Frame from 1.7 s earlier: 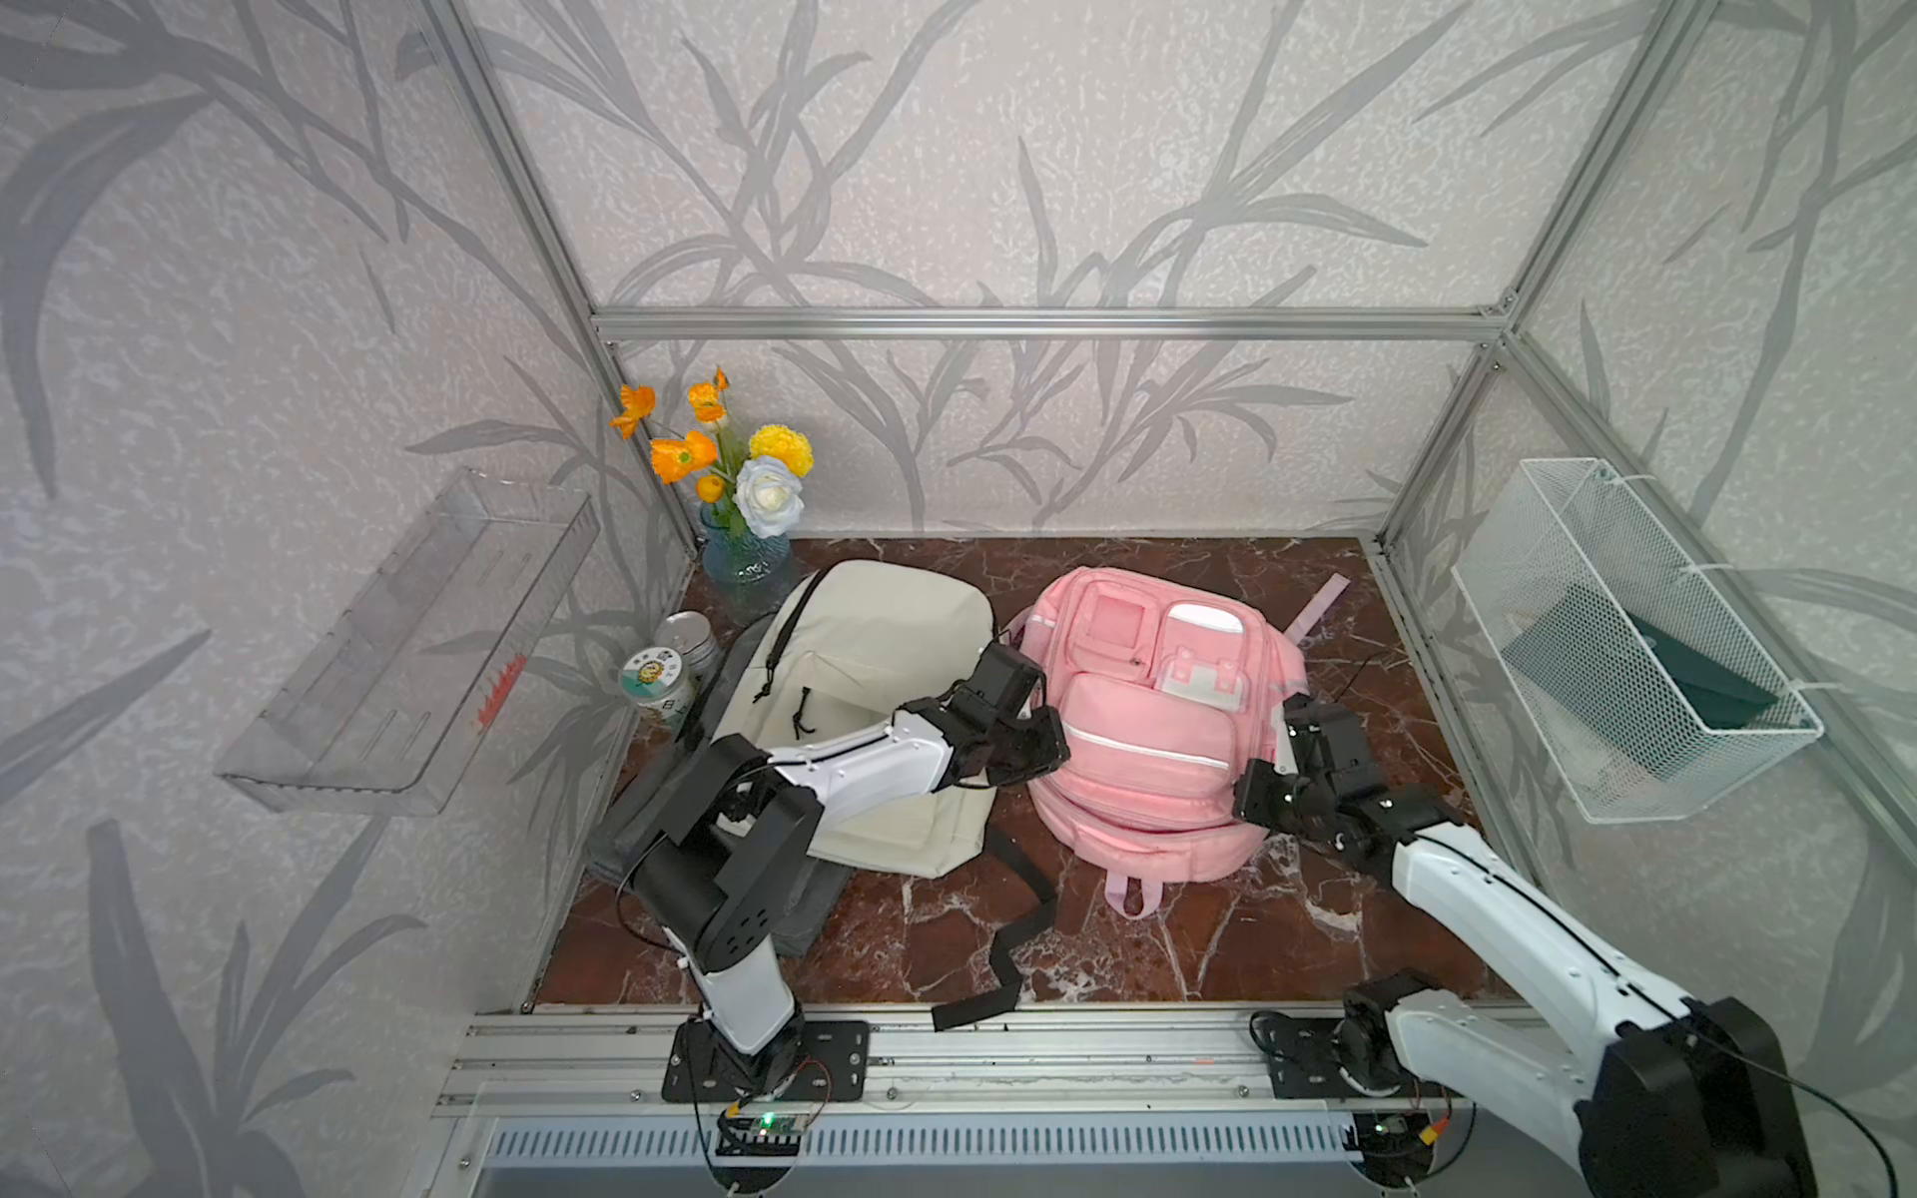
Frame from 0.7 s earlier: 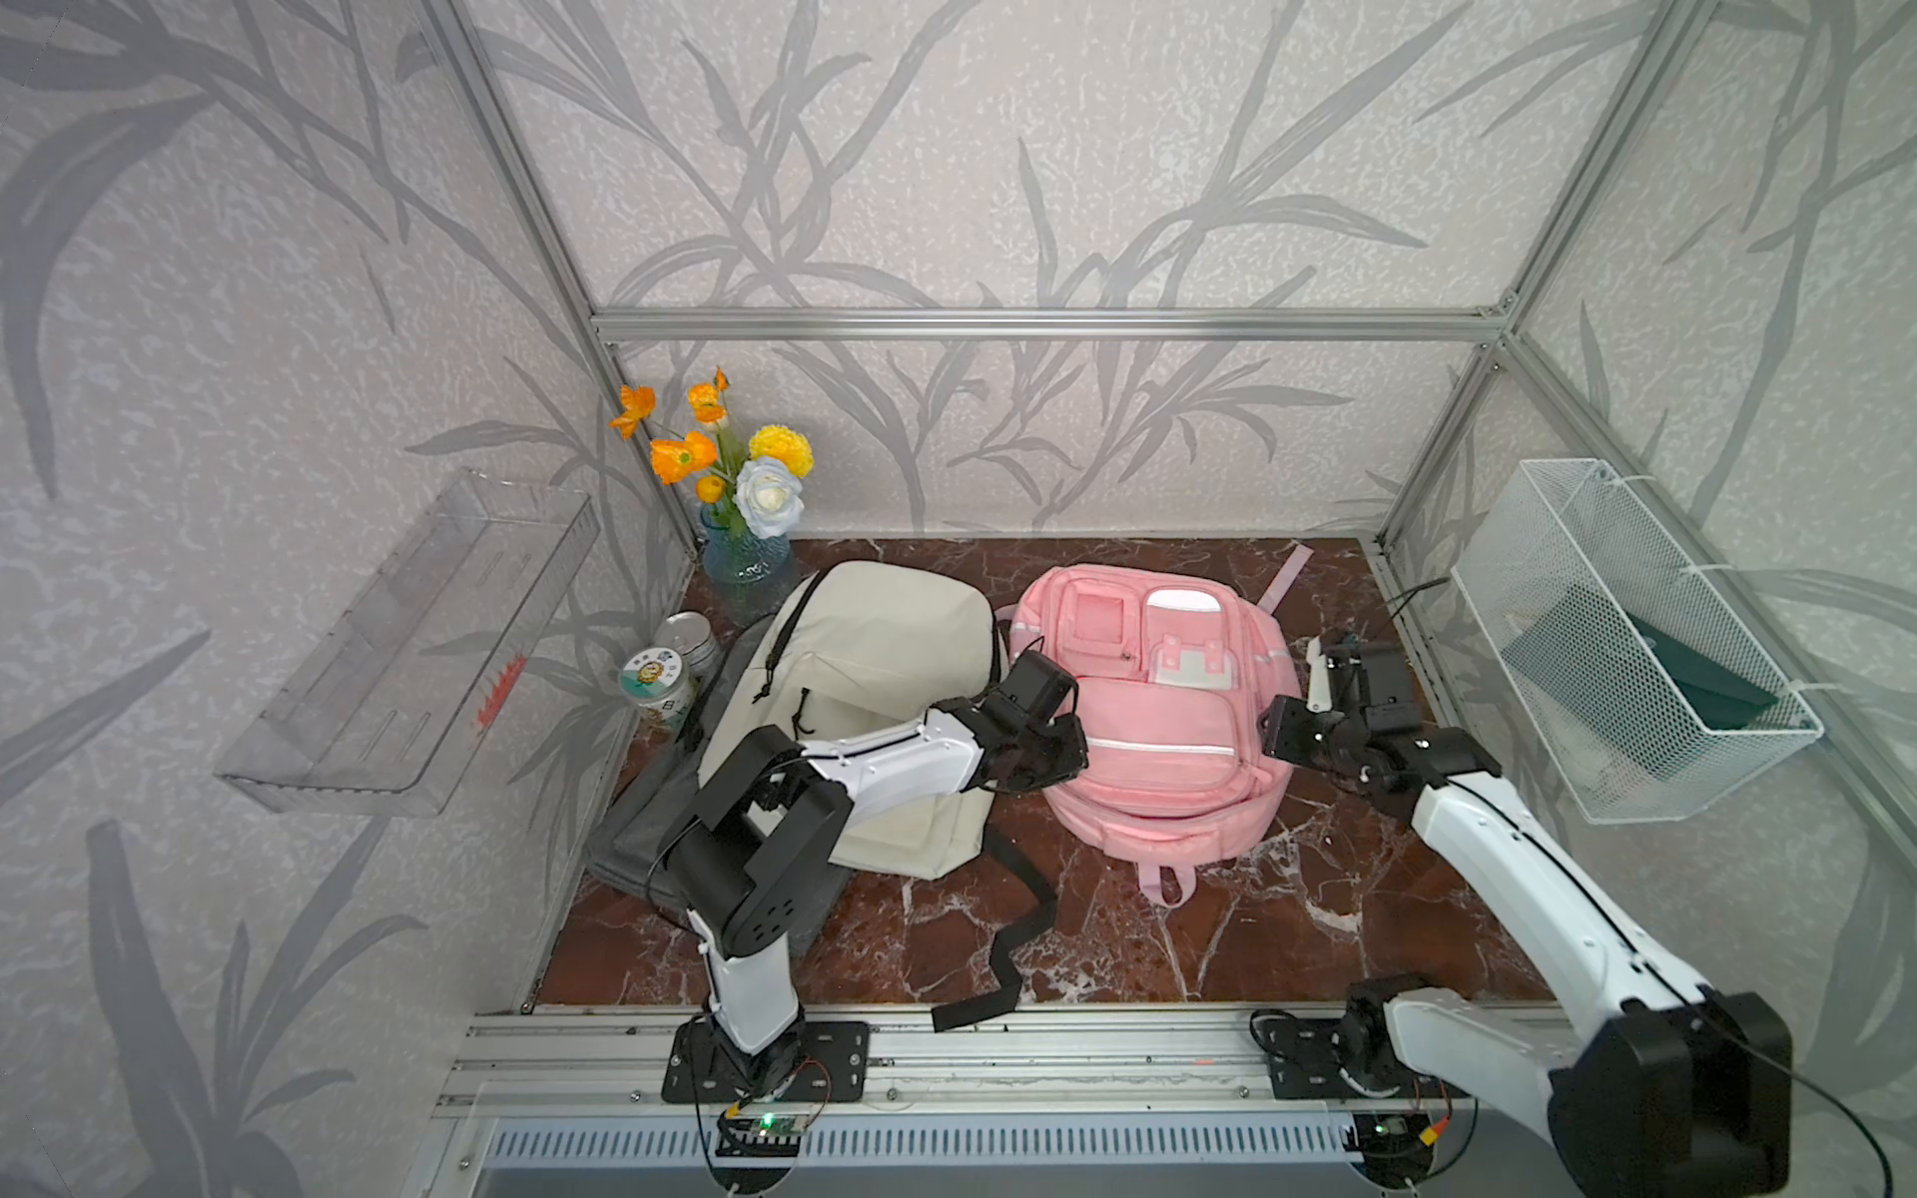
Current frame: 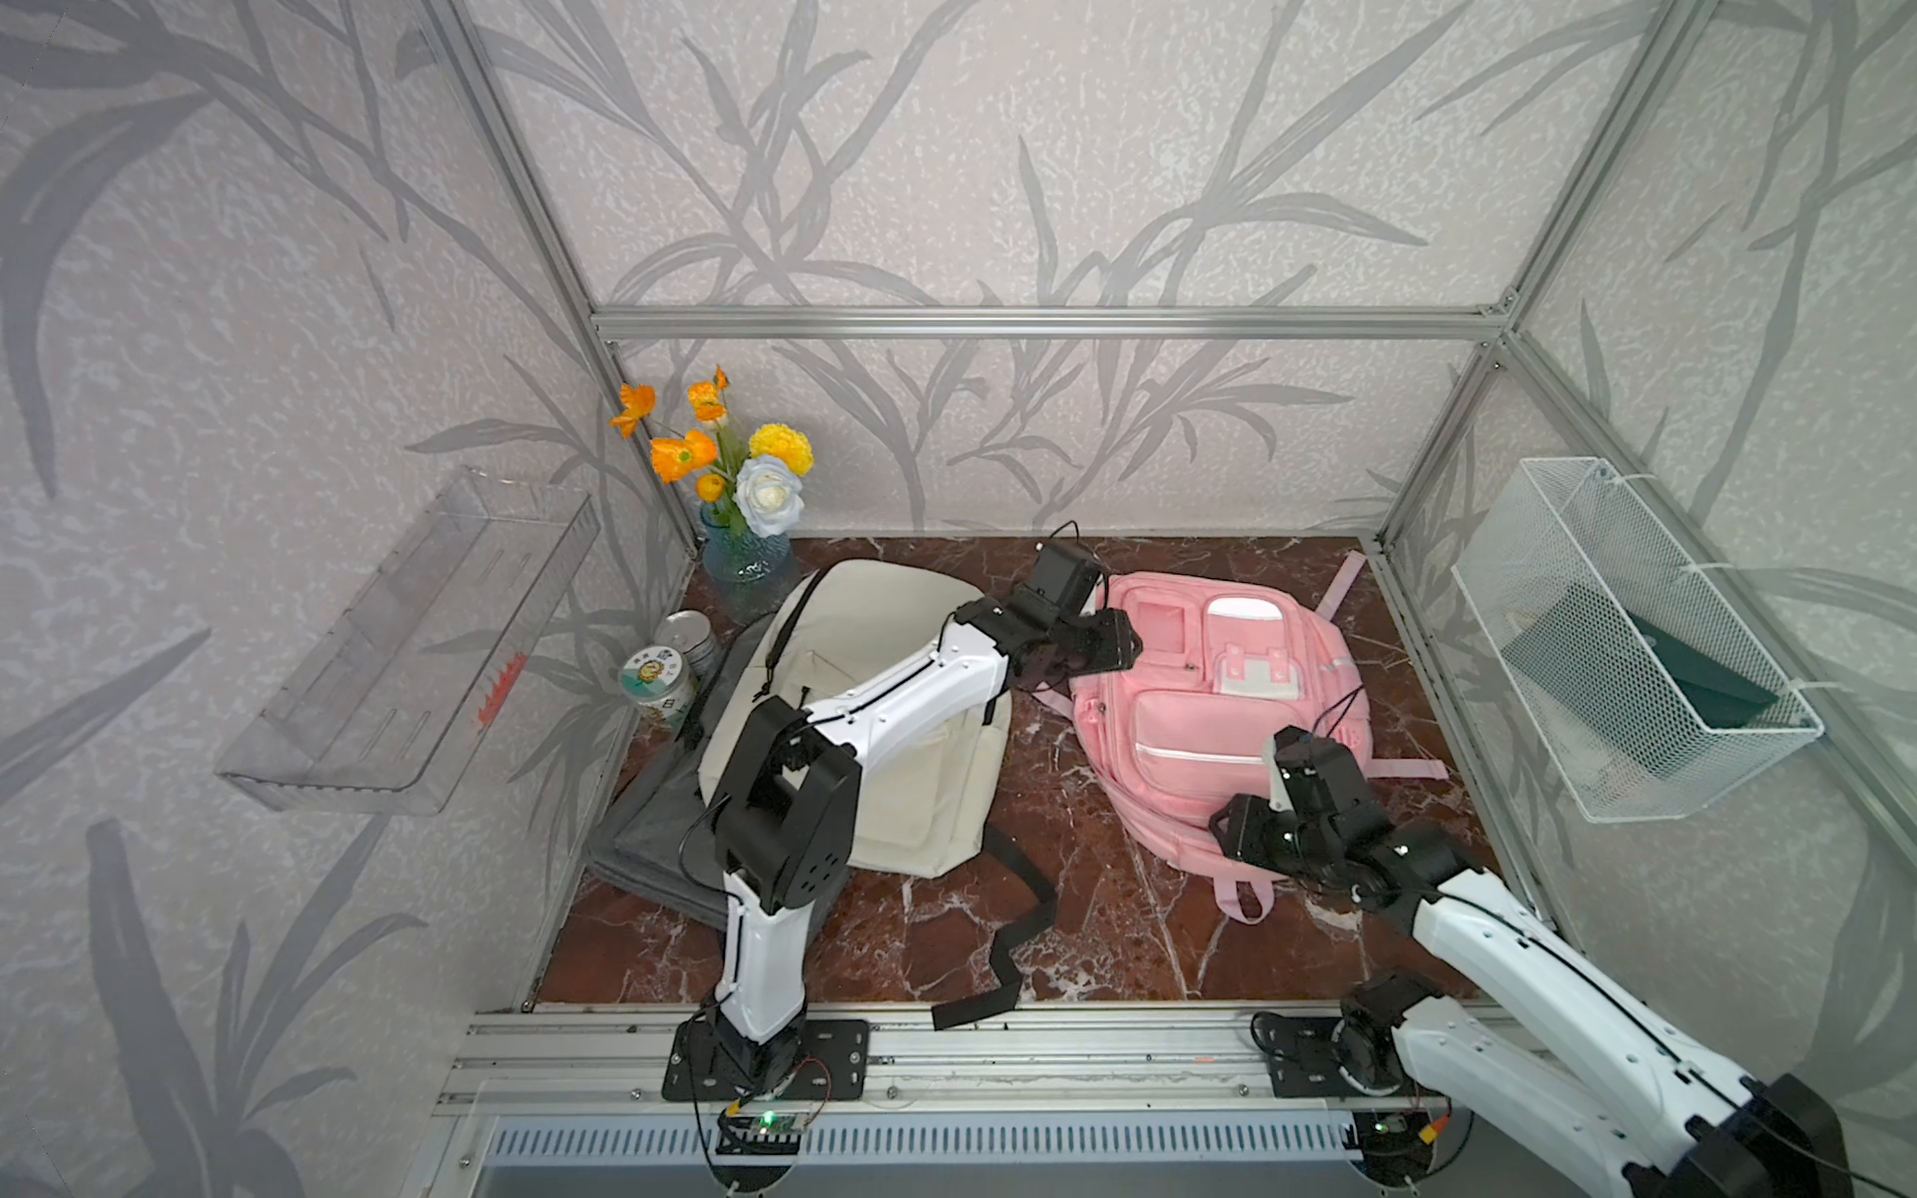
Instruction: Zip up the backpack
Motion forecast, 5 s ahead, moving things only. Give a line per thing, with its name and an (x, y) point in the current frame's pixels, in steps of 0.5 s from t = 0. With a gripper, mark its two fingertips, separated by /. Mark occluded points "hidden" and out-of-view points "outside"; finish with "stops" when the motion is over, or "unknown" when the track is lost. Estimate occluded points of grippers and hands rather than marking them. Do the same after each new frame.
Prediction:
pink backpack: (1219, 722) (1208, 726) (1196, 731) (1190, 733) (1192, 731) (1182, 737) (1172, 743) (1162, 749) (1166, 747) (1187, 740) (1203, 737)
cream backpack: (866, 716) (863, 716) (861, 716) (860, 716) (860, 716) (848, 712) (836, 708) stops
left gripper: (1132, 644)/(1129, 662) (1133, 677)/(1129, 694) (1135, 711)/(1129, 726) (1127, 722)/(1121, 738) (1105, 701)/(1099, 719) (1097, 709)/(1091, 727) (1089, 717)/(1083, 735) (1081, 725)/(1075, 743) (1075, 728)/(1069, 745) (1111, 757)/(1104, 772) (1113, 764)/(1105, 777)
right gripper: (1216, 833)/(1222, 815) (1236, 793)/(1243, 775) (1255, 754)/(1264, 736) (1252, 754)/(1261, 736) (1216, 812)/(1225, 794) (1208, 797)/(1216, 778) (1200, 782)/(1207, 762) (1192, 767)/(1198, 746) (1177, 794)/(1184, 775) (1194, 781)/(1201, 761) (1173, 818)/(1177, 798)

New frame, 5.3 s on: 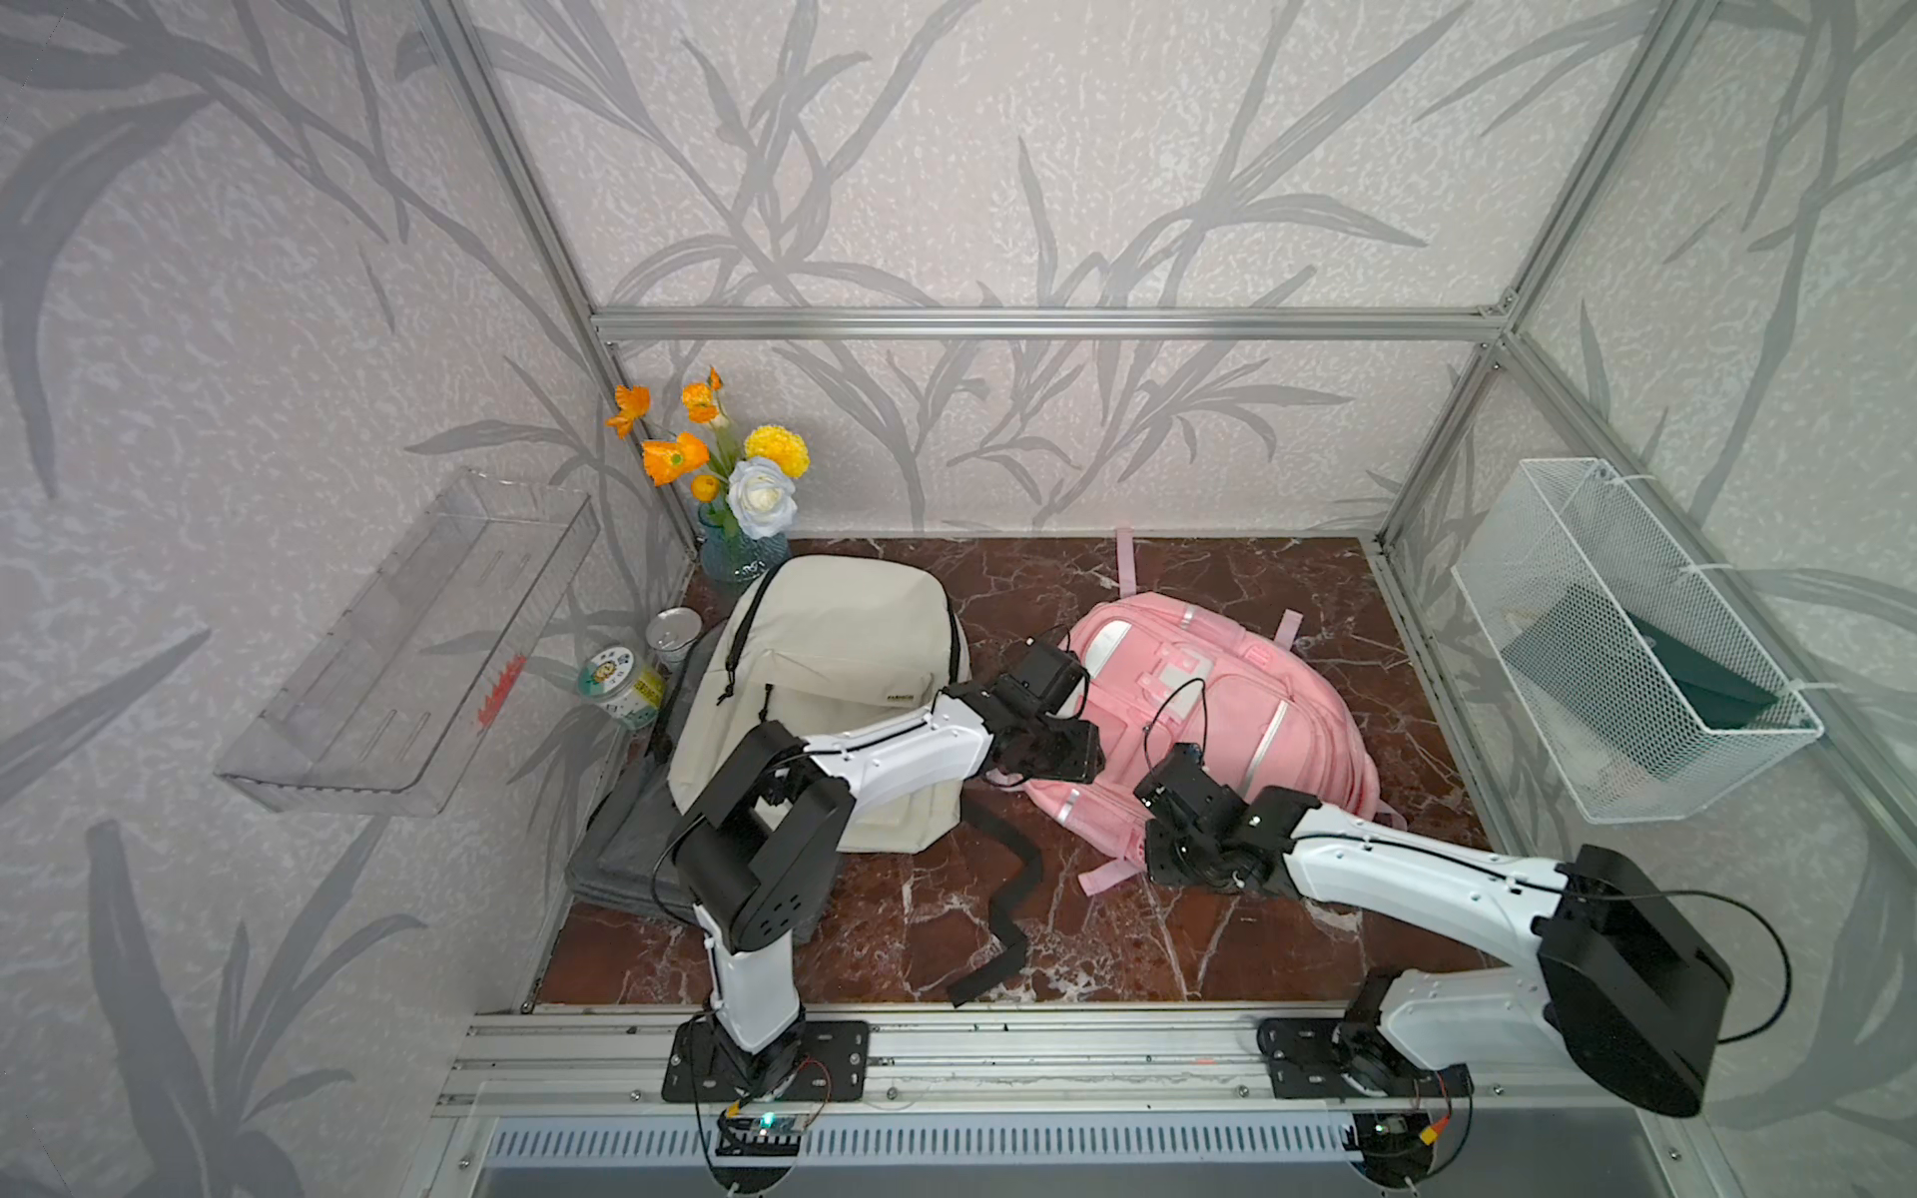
right gripper: (1150, 857)/(1153, 839) (1139, 851)/(1142, 836) (1160, 851)/(1163, 839) (1171, 851)/(1174, 839) (1138, 837)/(1141, 825) (1106, 823)/(1109, 811) (1102, 821)/(1106, 809) (1107, 821)/(1110, 809) (1118, 826)/(1121, 814) (1143, 839)/(1146, 827) (1142, 845)/(1145, 833)

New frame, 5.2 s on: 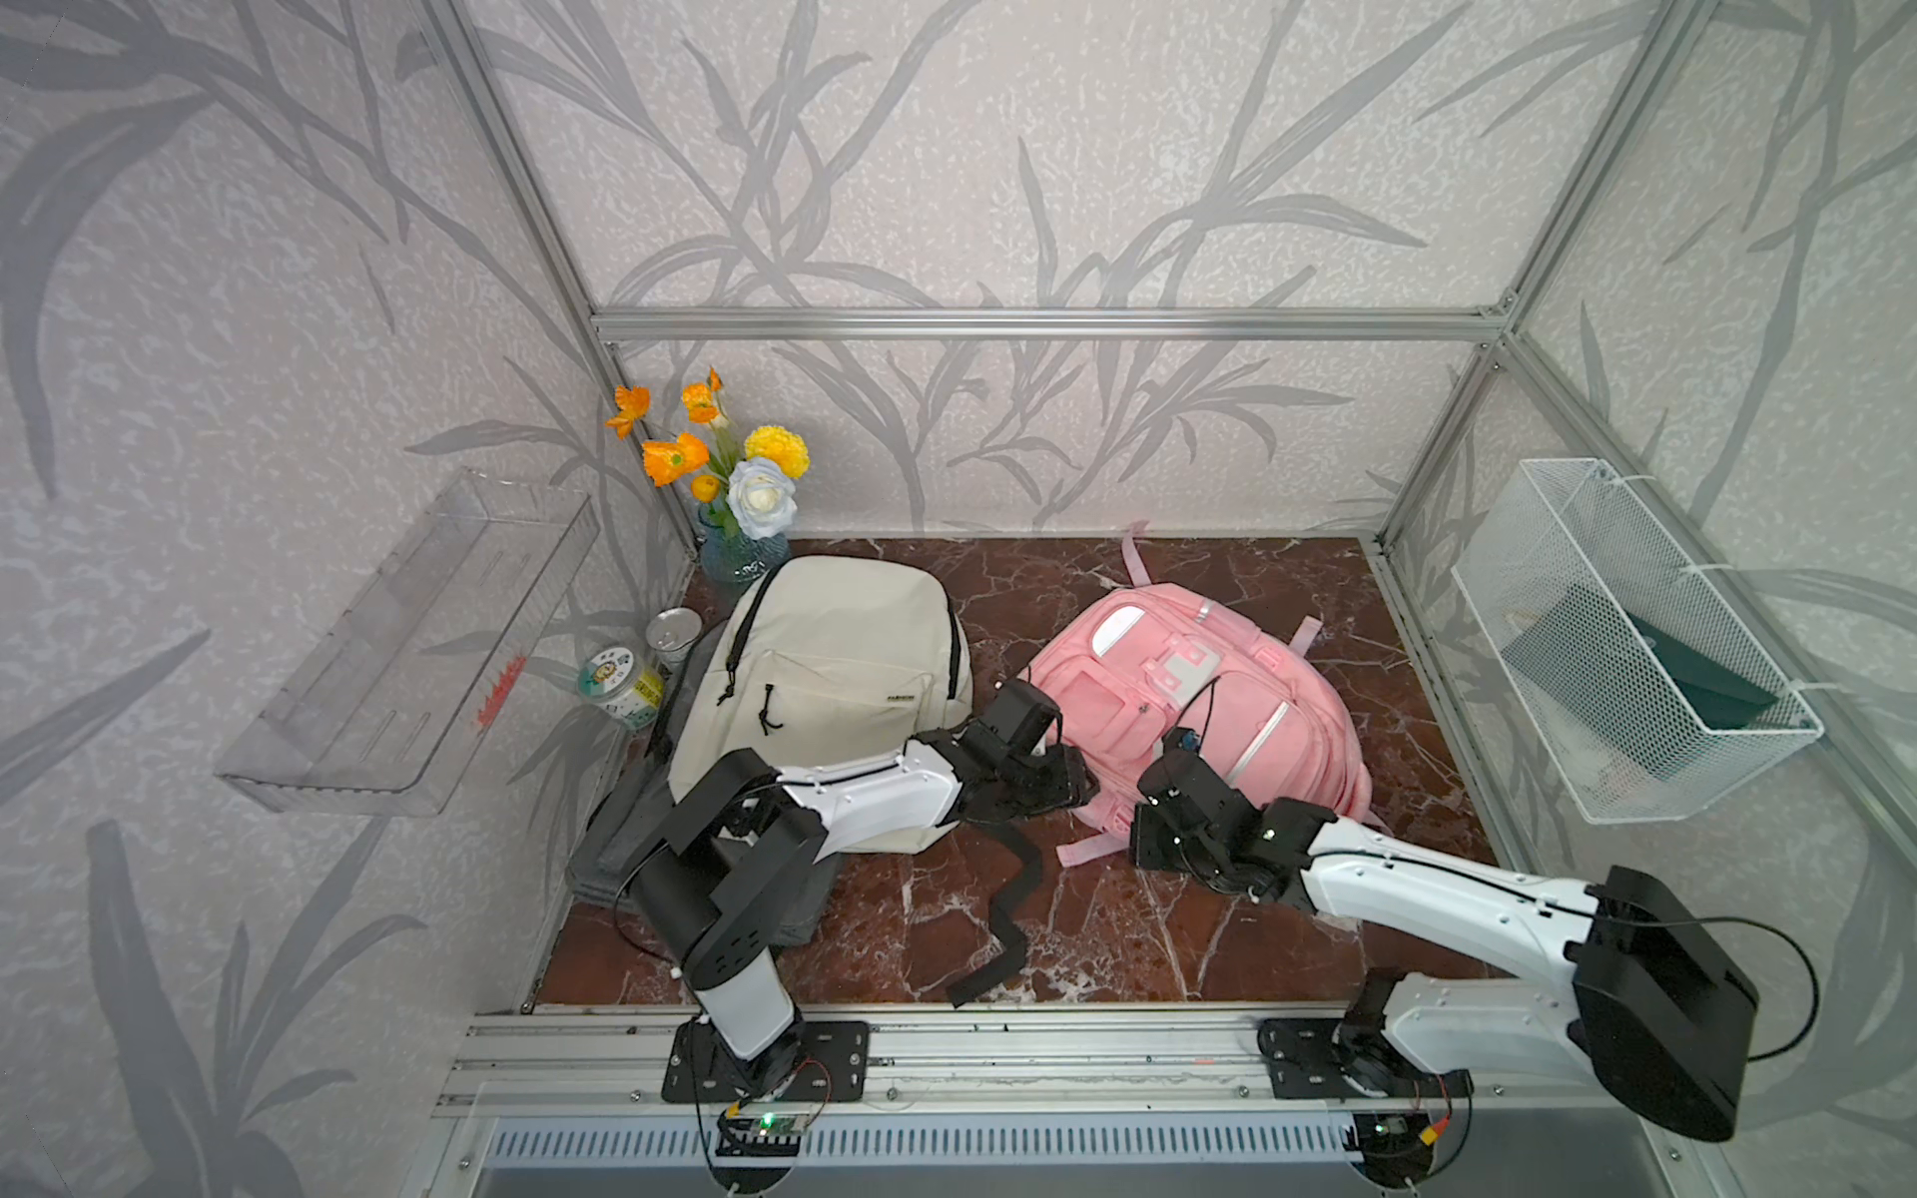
pink backpack: (1201, 725) (1199, 727) (1193, 730) (1190, 732) (1192, 733) (1192, 725) (1187, 723) (1168, 710) stops
left gripper: (1090, 779)/(1087, 791) (1105, 773)/(1099, 786) (1104, 773)/(1098, 785) (1107, 773)/(1100, 785) (1107, 770)/(1101, 782) (1101, 754)/(1096, 766) (1093, 748)/(1087, 760) (1069, 722)/(1063, 734) (1080, 731)/(1074, 743) (1090, 740)/(1084, 752) (1096, 747)/(1090, 759)
right gripper: (1135, 845)/(1138, 833) (1133, 846)/(1136, 834) (1129, 849)/(1132, 837) (1127, 852)/(1130, 840) (1130, 853)/(1133, 841) (1132, 848)/(1135, 836) (1130, 847)/(1133, 835) (1132, 845)/(1138, 830) (1132, 825)/(1138, 810) (1132, 805)/(1138, 790) (1133, 798)/(1140, 783)

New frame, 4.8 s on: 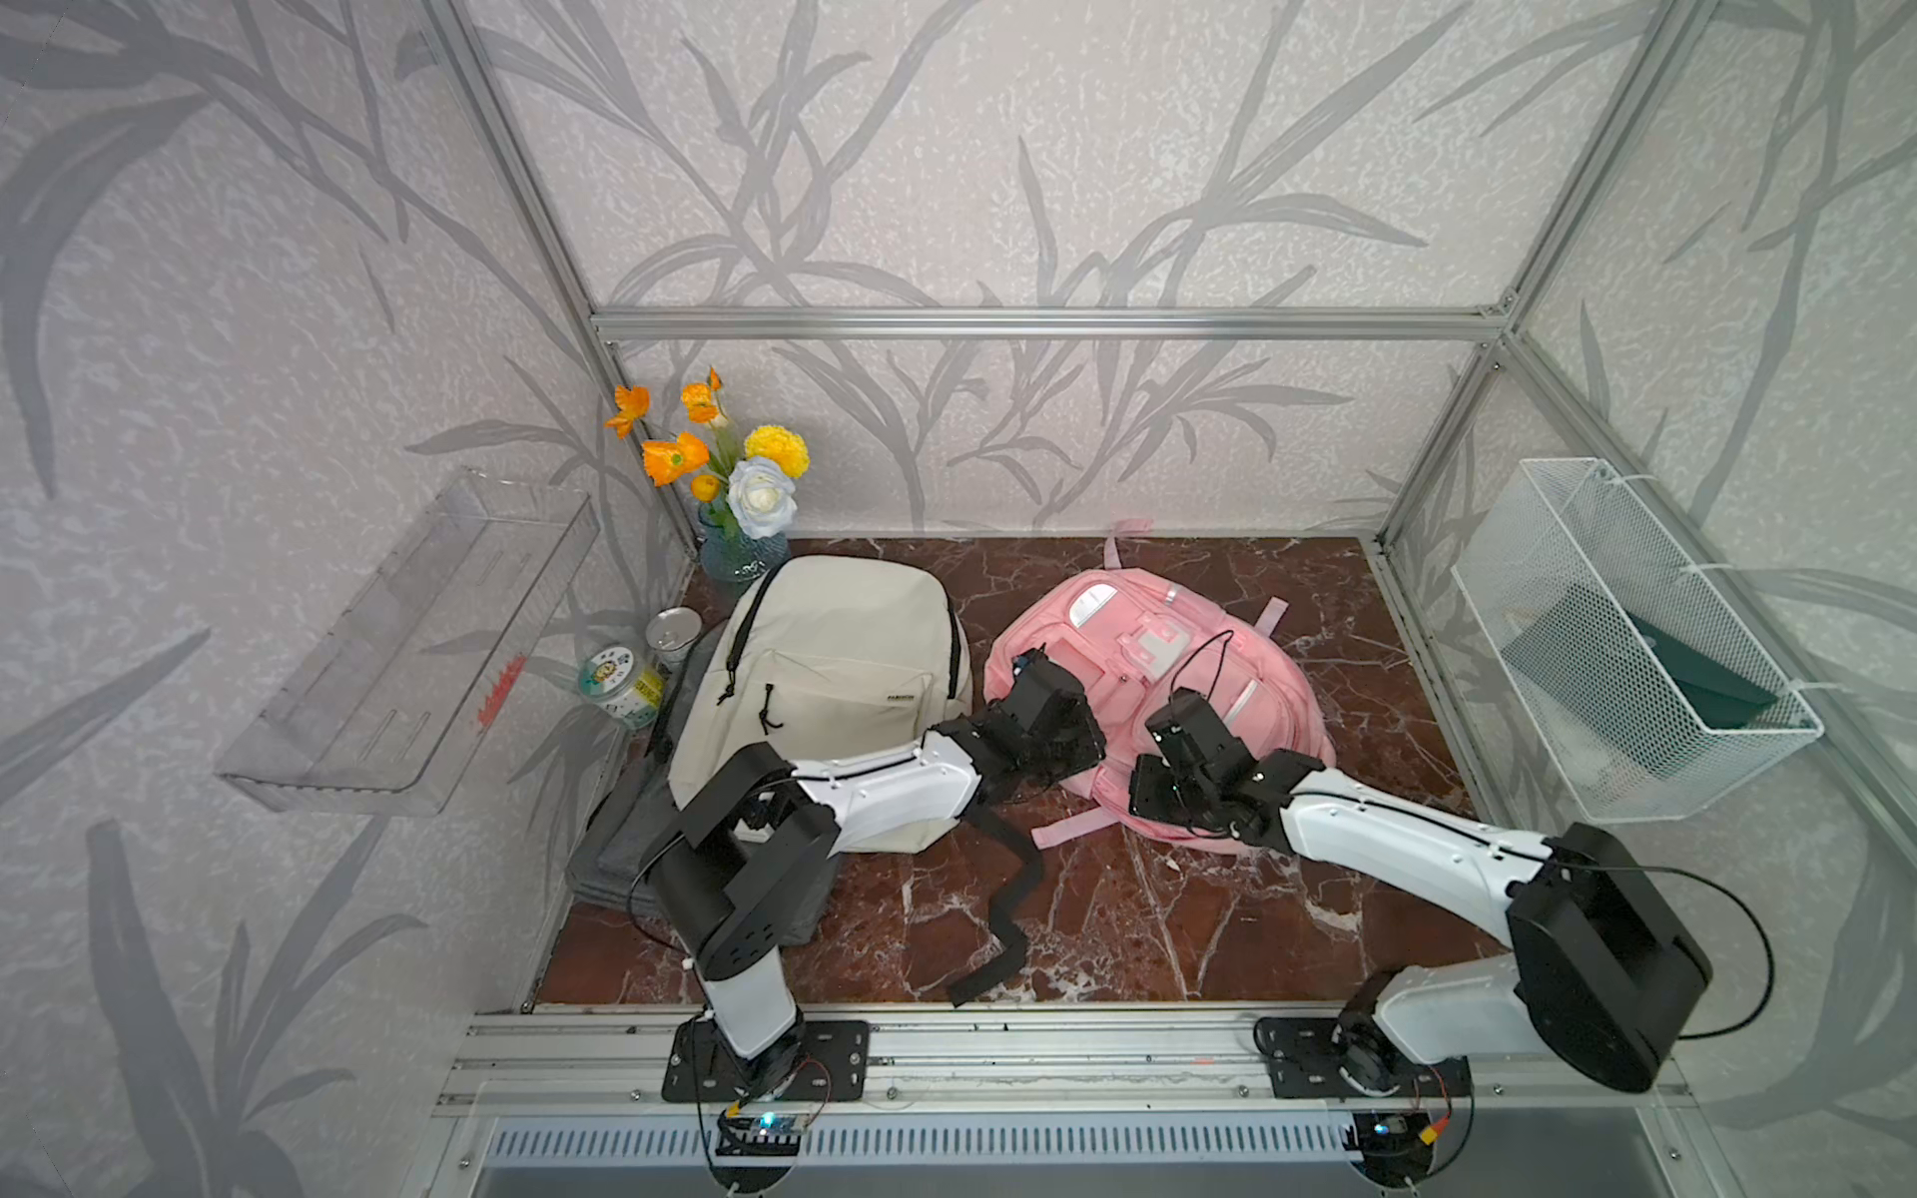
left gripper: (1096, 746)/(1090, 758) (1096, 749)/(1090, 761) (1096, 752)/(1090, 764) (1090, 752)/(1084, 764) (1084, 749)/(1078, 761) (1090, 734)/(1084, 746) (1098, 725)/(1092, 737) (1094, 725)/(1088, 737) (1085, 721)/(1079, 733) (1057, 704)/(1051, 716) (1066, 707)/(1060, 719)
right gripper: (1132, 794)/(1138, 779) (1135, 804)/(1141, 789) (1138, 815)/(1144, 800) (1117, 821)/(1120, 806) (1102, 812)/(1105, 800) (1126, 815)/(1129, 803) (1132, 814)/(1136, 802) (1124, 821)/(1127, 807) (1125, 831)/(1128, 816) (1162, 851)/(1165, 836) (1090, 800)/(1096, 785)

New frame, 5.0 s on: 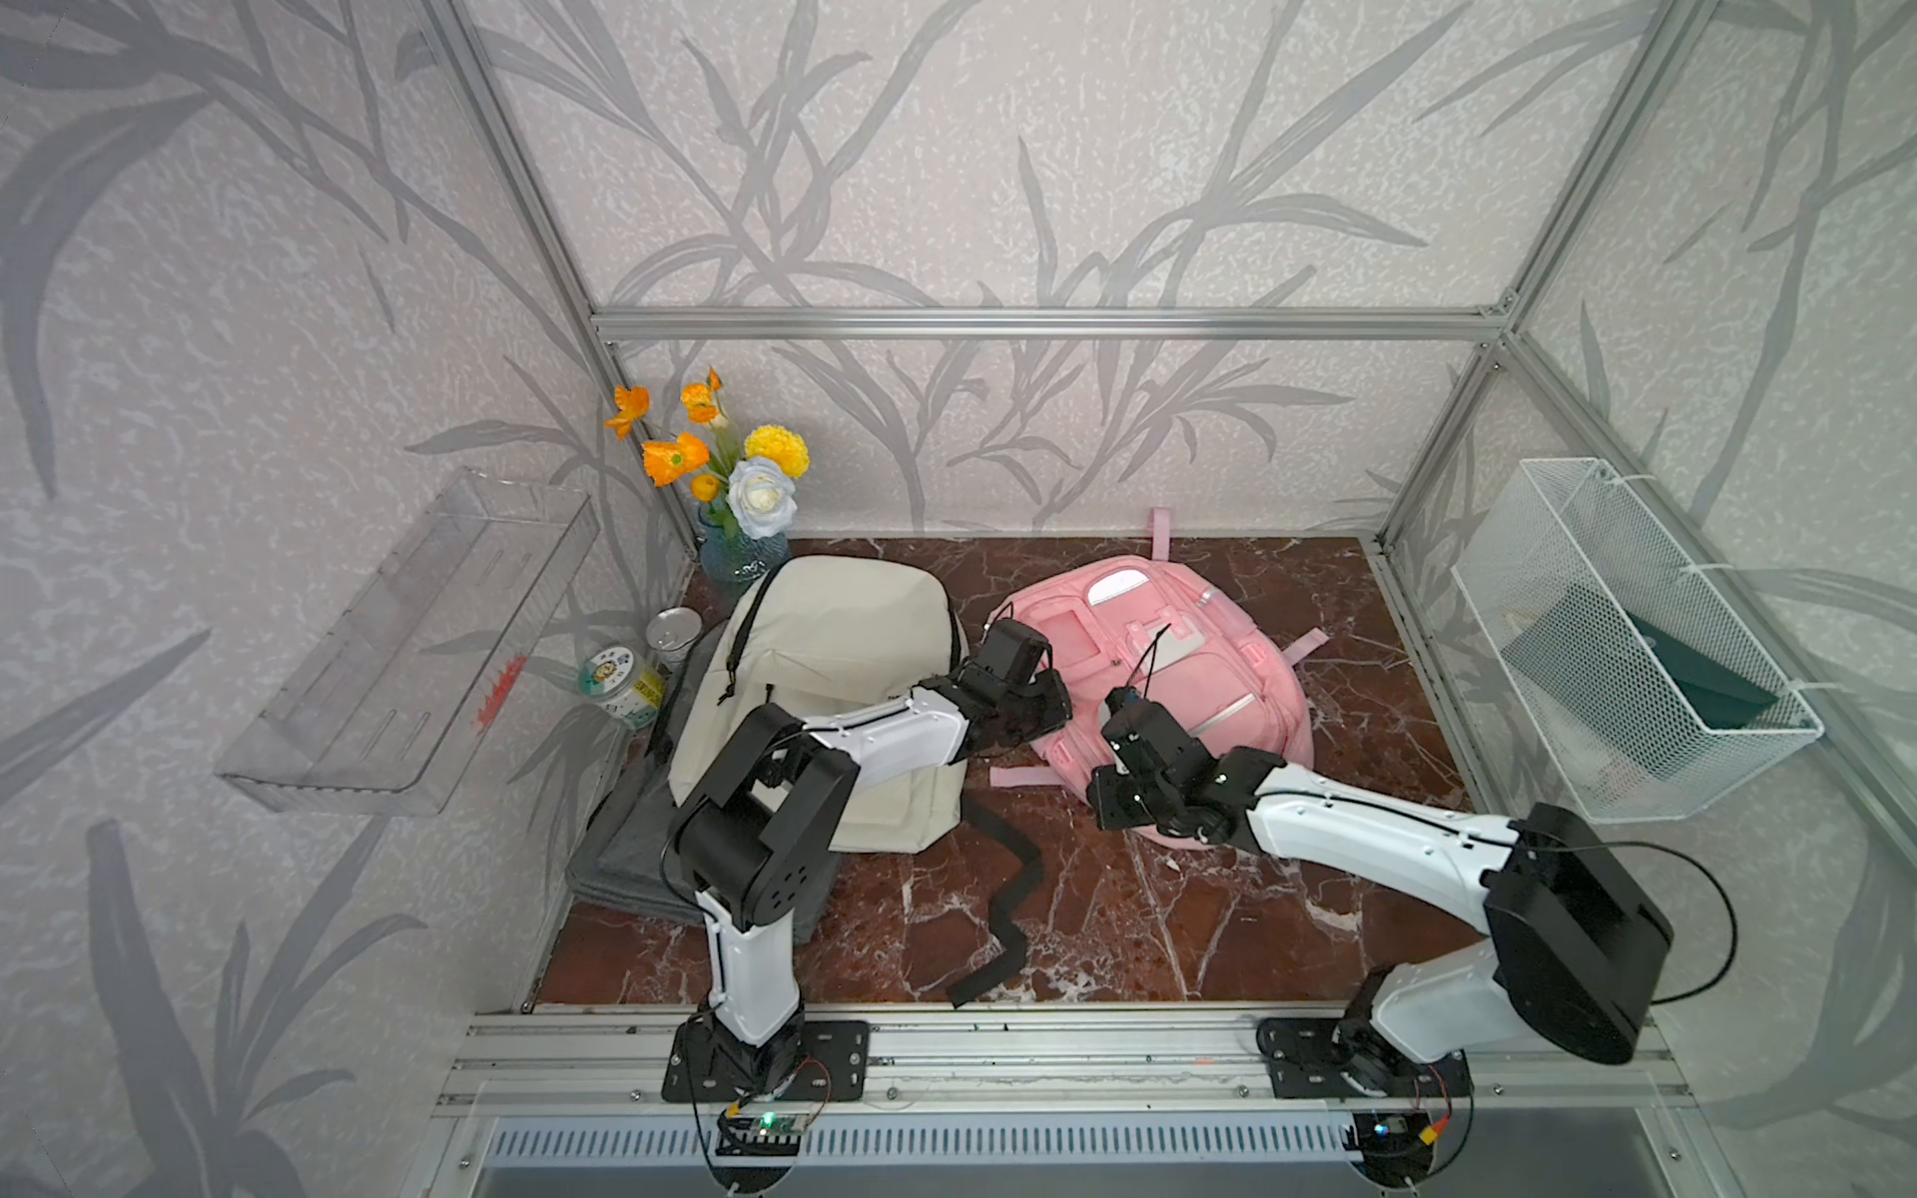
left gripper: (1066, 707)/(1060, 719) (1072, 713)/(1066, 725) (1066, 719)/(1060, 731) (1077, 708)/(1071, 720) (1076, 704)/(1070, 716) (1078, 696)/(1072, 710) (1089, 680)/(1085, 697) (1116, 742)/(1110, 759) (1100, 749)/(1094, 763) (1086, 757)/(1080, 768) (1074, 757)/(1068, 769)
right gripper: (1090, 800)/(1096, 785) (1090, 806)/(1093, 794) (1090, 800)/(1093, 788) (1122, 810)/(1125, 798) (1151, 825)/(1154, 813) (1164, 827)/(1167, 815) (1156, 816)/(1159, 804) (1127, 809)/(1129, 797) stops

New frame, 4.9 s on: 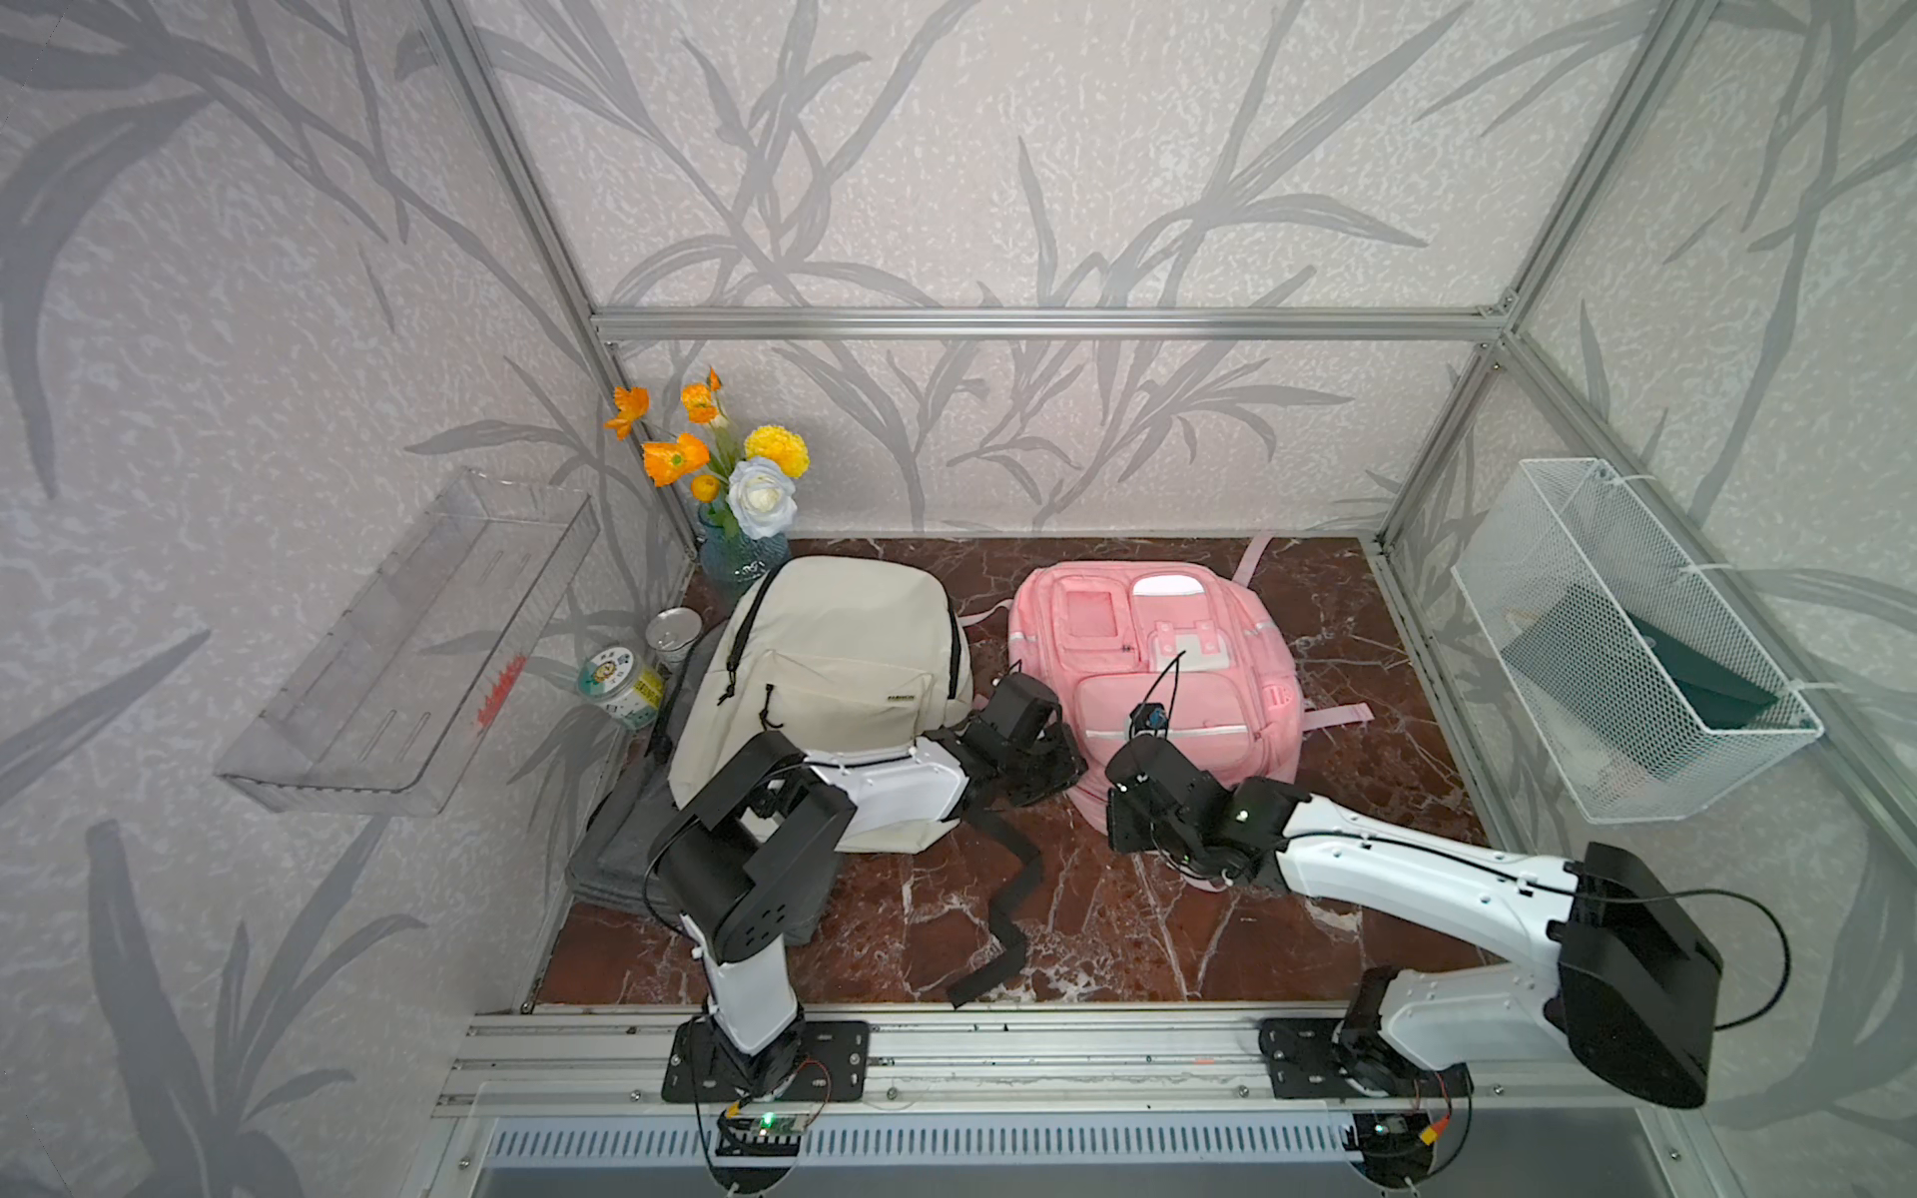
left gripper: (1081, 764)/(1075, 776) (1045, 728)/(1039, 740) (1040, 687)/(1036, 702) (1059, 692)/(1055, 710) (1090, 741)/(1084, 756) (1087, 755)/(1081, 767) (1075, 754)/(1069, 766) (1061, 741)/(1055, 753) (1052, 729)/(1046, 741) (1045, 719)/(1039, 731) (1039, 713)/(1033, 725)
right gripper: (1111, 821)/(1114, 809) (1156, 824)/(1159, 812) (1152, 825)/(1155, 814) (1137, 823)/(1140, 811) (1117, 818)/(1120, 806) (1114, 821)/(1117, 809) (1117, 827)/(1120, 815) (1146, 812)/(1149, 800) (1188, 784)/(1193, 772) (1222, 758)/(1228, 746) (1230, 765)/(1236, 751)

